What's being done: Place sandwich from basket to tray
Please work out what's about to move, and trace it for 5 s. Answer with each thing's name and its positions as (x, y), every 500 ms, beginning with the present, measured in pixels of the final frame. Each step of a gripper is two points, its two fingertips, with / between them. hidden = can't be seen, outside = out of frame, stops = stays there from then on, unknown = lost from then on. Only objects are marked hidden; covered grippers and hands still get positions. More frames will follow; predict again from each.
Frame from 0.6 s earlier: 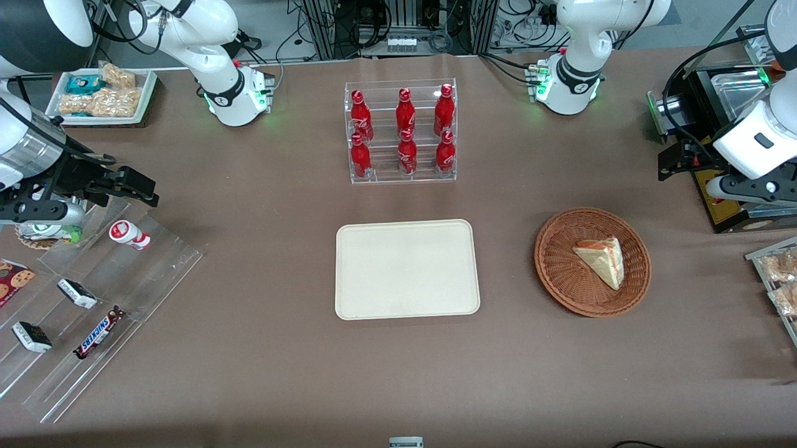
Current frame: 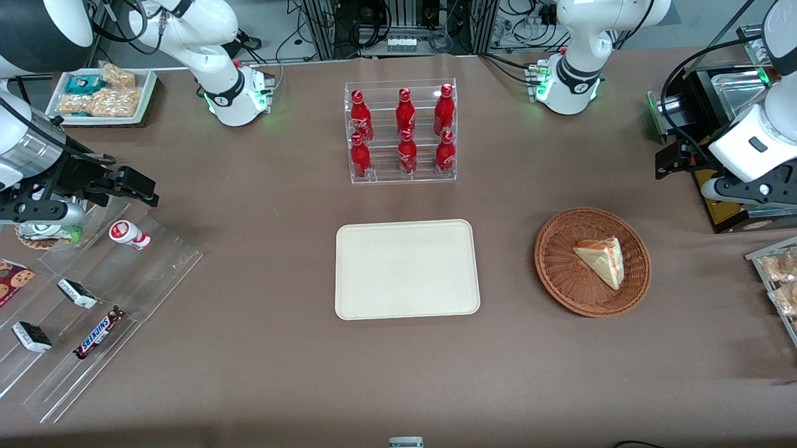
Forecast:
wedge sandwich: (603, 260) (603, 260) (603, 260) (603, 260) (603, 260) (586, 262) (507, 275) (427, 279) (402, 271) stops
gripper: (659, 175)/(711, 181) (635, 203)/(679, 206) (604, 232)/(642, 230) (603, 257)/(627, 236) (599, 261)/(614, 241) (600, 254)/(605, 249) (506, 264)/(512, 262) (417, 263)/(423, 263) (399, 258)/(411, 257) (411, 255)/(450, 248) (499, 256)/(540, 246)

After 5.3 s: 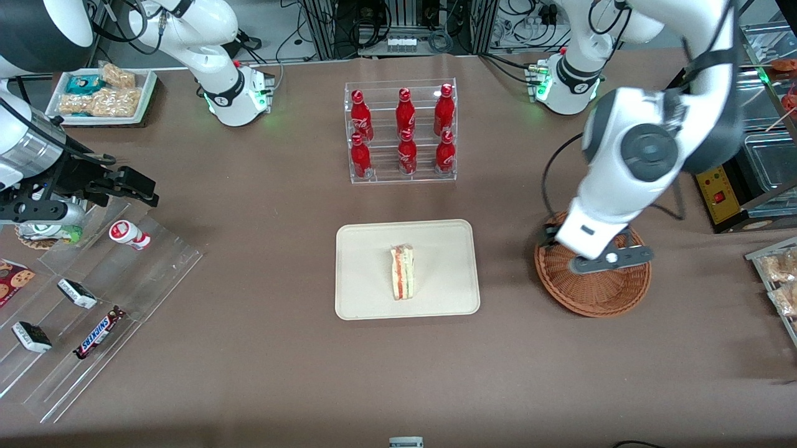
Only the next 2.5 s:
gripper: (551, 246)/(594, 239) (585, 213)/(631, 208) (617, 207)/(663, 204) (638, 195)/(687, 196) (655, 186)/(705, 188) (653, 185)/(703, 188)

